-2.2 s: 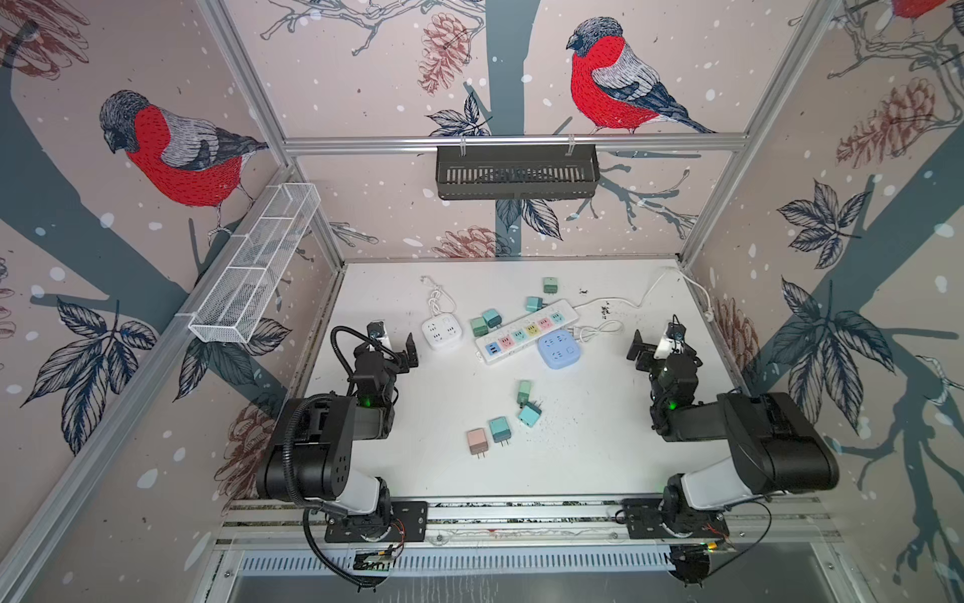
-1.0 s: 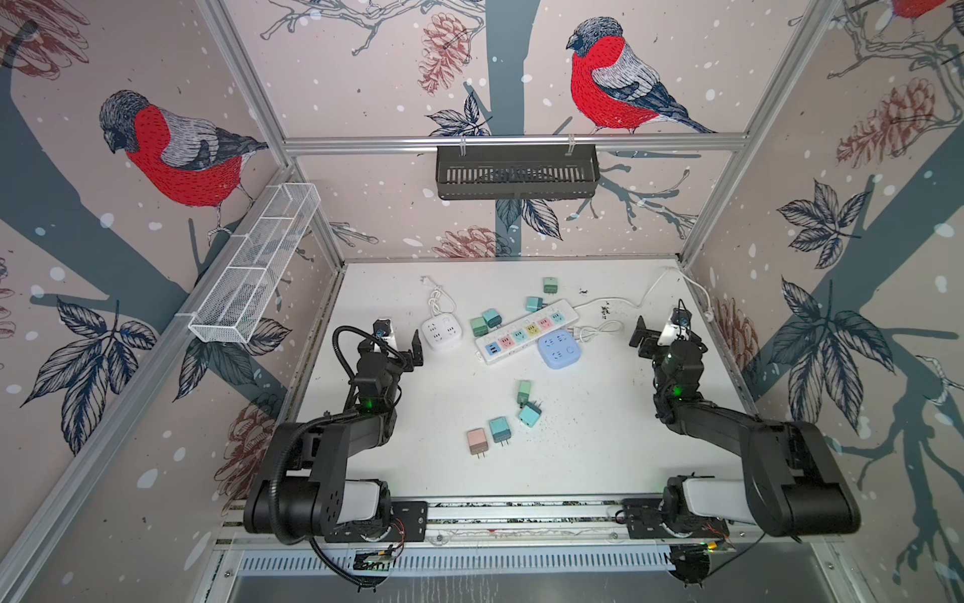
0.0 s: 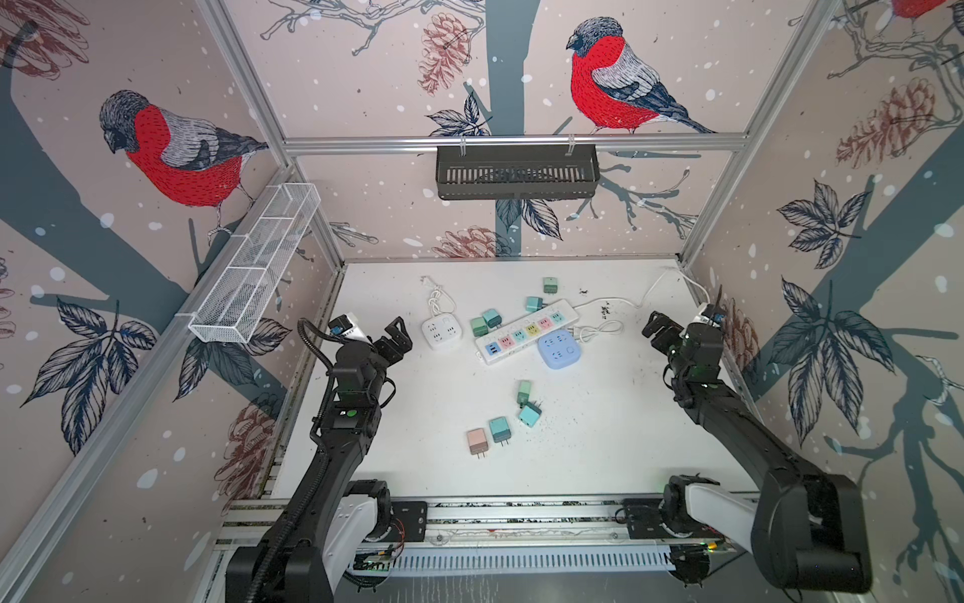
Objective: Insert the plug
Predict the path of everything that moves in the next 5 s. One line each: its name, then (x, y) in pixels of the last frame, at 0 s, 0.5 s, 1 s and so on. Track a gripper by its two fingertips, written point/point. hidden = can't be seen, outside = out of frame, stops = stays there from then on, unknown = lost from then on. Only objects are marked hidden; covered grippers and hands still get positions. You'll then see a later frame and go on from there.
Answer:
blue square power socket: (559, 350) (559, 350) (559, 350) (560, 350) (565, 352) (574, 357) (578, 366) (570, 384) (562, 403) (560, 411) (559, 413)
robot's left gripper: (370, 337)/(400, 319) (380, 359)/(410, 343) (384, 368)/(414, 354) (391, 366)/(421, 357) stops
robot's right gripper: (654, 313)/(685, 334) (623, 322)/(649, 339) (581, 325)/(603, 336) (574, 329)/(602, 340) (582, 339)/(605, 348) (596, 352)/(614, 360) (593, 351)/(599, 354) (581, 361)/(584, 362) (564, 373)/(583, 375) (547, 375)/(585, 377) (542, 384)/(579, 386)

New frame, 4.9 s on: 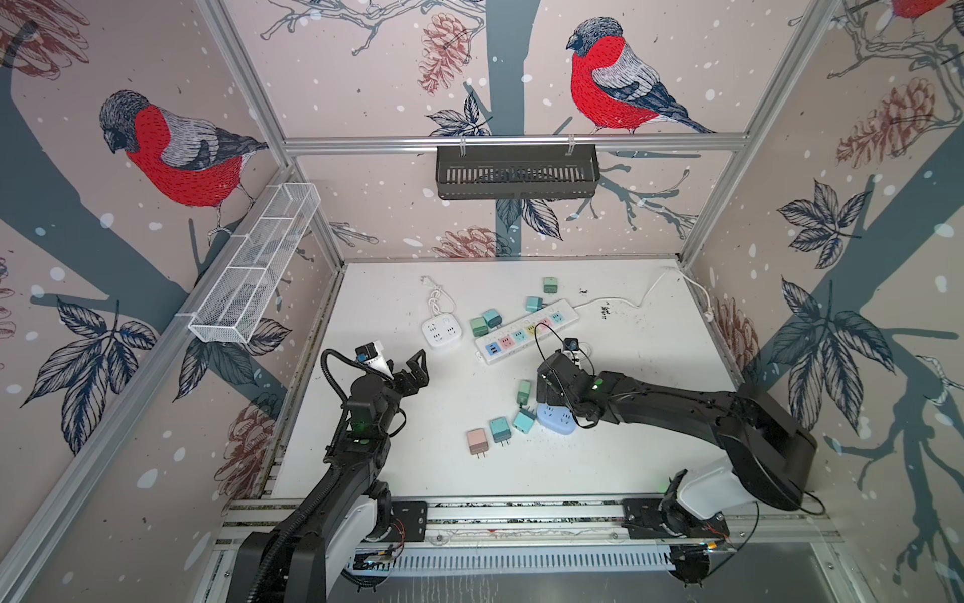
robot's left gripper: (392, 362)/(423, 352) (394, 361)/(424, 351) (394, 360)/(425, 350) (388, 344)/(416, 332) (393, 353)/(413, 339) (396, 358)/(412, 342) (389, 351)/(407, 335) (384, 350)/(404, 335) (382, 350)/(403, 335) (382, 351)/(404, 335) (397, 340)/(421, 335)
robot's right gripper: (542, 382)/(579, 385) (538, 388)/(575, 387) (553, 403)/(592, 400) (543, 392)/(581, 394) (537, 384)/(574, 388) (515, 384)/(541, 384) (508, 388)/(529, 387) (511, 393)/(526, 392) (514, 393)/(527, 392) (518, 388)/(528, 387) (559, 351)/(568, 350)

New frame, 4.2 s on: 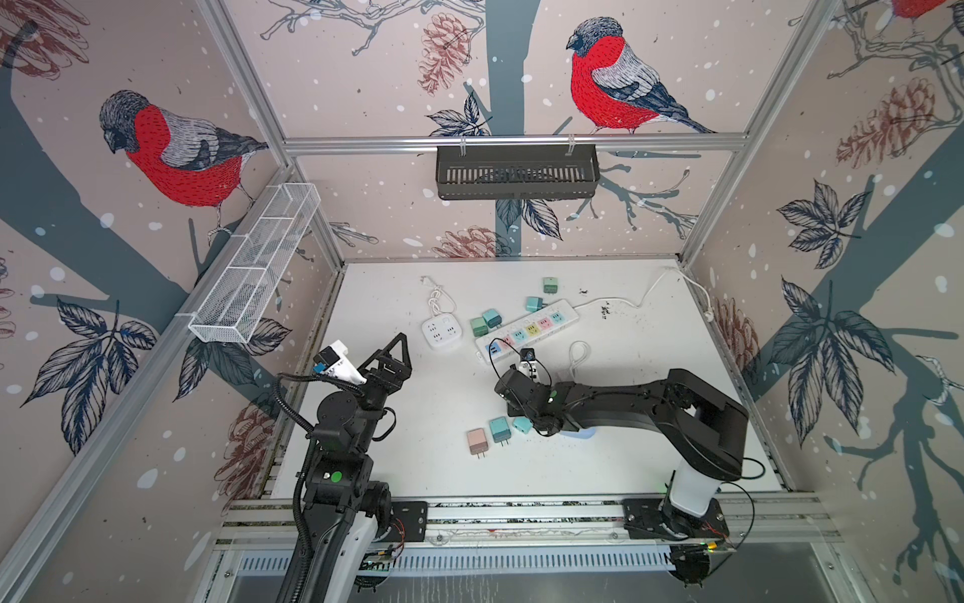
green plug adapter: hidden hidden hidden (565, 370) (561, 386) (556, 403) (557, 409) (558, 415) stops
robot's left gripper: (382, 350)/(403, 335) (390, 348)/(410, 336) (407, 316)/(433, 322) (493, 343)/(509, 378) (526, 363)/(534, 398) (545, 387)/(547, 419) (546, 398)/(546, 422) (551, 404)/(551, 427) (557, 408)/(556, 425) (558, 414)/(557, 430) (554, 417)/(554, 432)
robot's right gripper: (515, 392)/(523, 391) (525, 379)/(535, 377) (572, 339)/(581, 337) (563, 371)/(570, 364) (549, 397)/(553, 386) (554, 410)/(558, 397) (555, 430)/(558, 416) stops

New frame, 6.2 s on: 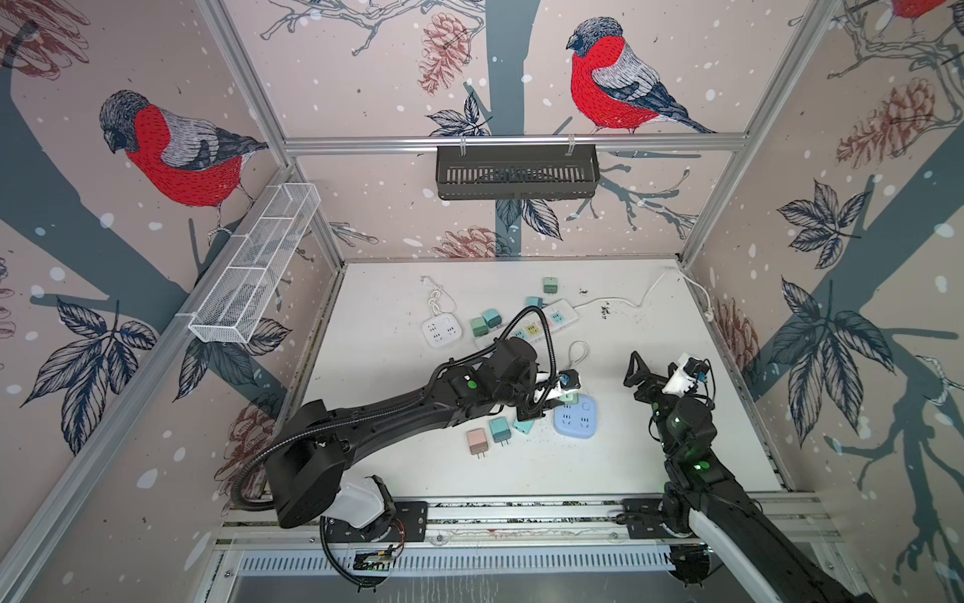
green plug adapter: (569, 396) (581, 393) (586, 401) (588, 408) stops
robot's left gripper: (561, 390)/(563, 404) (581, 382)/(583, 395) (582, 395)/(583, 407) (583, 404)/(583, 416) (584, 407)/(584, 419) (586, 406)/(587, 418) (588, 407)/(588, 418) (578, 399)/(580, 426) (569, 360)/(578, 405) (486, 308)/(523, 332) (484, 306)/(522, 326)

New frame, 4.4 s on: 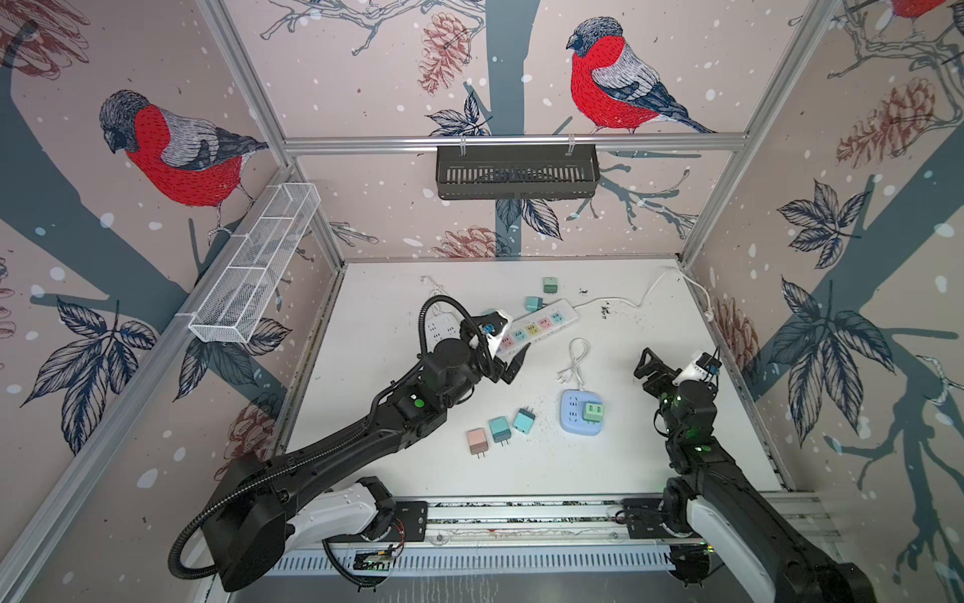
teal plug adapter: (524, 421) (524, 421) (524, 421) (524, 421) (524, 421) (524, 421) hidden hidden hidden hidden (548, 372)
robot's left gripper: (493, 316)/(528, 344) (488, 307)/(525, 328) (456, 301)/(497, 303) (444, 305)/(484, 302) (433, 306)/(474, 302) (429, 308)/(470, 303) (428, 307)/(469, 303) (424, 308)/(466, 303) (423, 308)/(464, 303) (428, 307)/(470, 304) (450, 307)/(490, 315)
robot's right gripper: (647, 350)/(677, 370) (641, 350)/(671, 367) (567, 354)/(595, 351) (521, 389)/(541, 383) (526, 409)/(538, 404) (532, 428)/(545, 421) (516, 428)/(541, 415) (508, 411)/(535, 400) (513, 406)/(528, 400) (520, 404)/(535, 398) (537, 379)/(553, 373)

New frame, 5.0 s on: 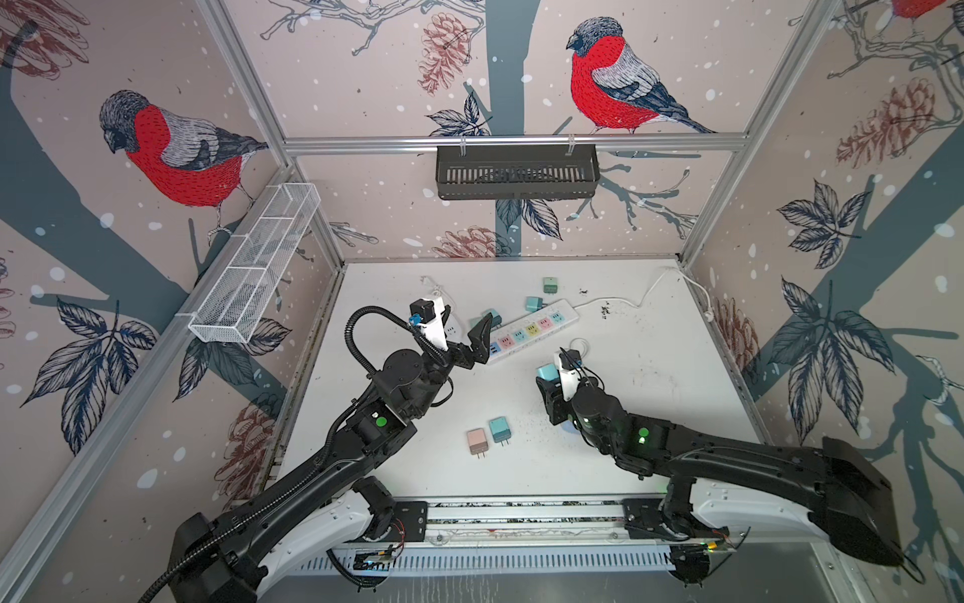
teal plug adapter: (548, 372) (560, 354) (565, 357) (569, 361) (566, 368) (562, 368) (561, 362) (559, 357) (540, 349) (549, 354) (561, 370)
robot's left gripper: (450, 307)/(490, 315) (485, 308)/(520, 329) (510, 316)/(543, 348) (525, 323)/(552, 356) (536, 330)/(559, 363) (548, 335)/(566, 368) (559, 343)/(570, 363) (564, 347)/(570, 359) (544, 341)/(552, 352) (550, 347)/(556, 359) (575, 378)/(576, 391)
robot's right gripper: (537, 379)/(553, 373) (548, 358)/(565, 351) (552, 356)/(569, 345) (563, 367)/(580, 353) (555, 372)/(570, 356) (551, 372)/(567, 355) (548, 366)/(563, 350) (549, 364)/(565, 348) (564, 382)/(602, 350) (626, 350)/(665, 352) (640, 353)/(672, 367)

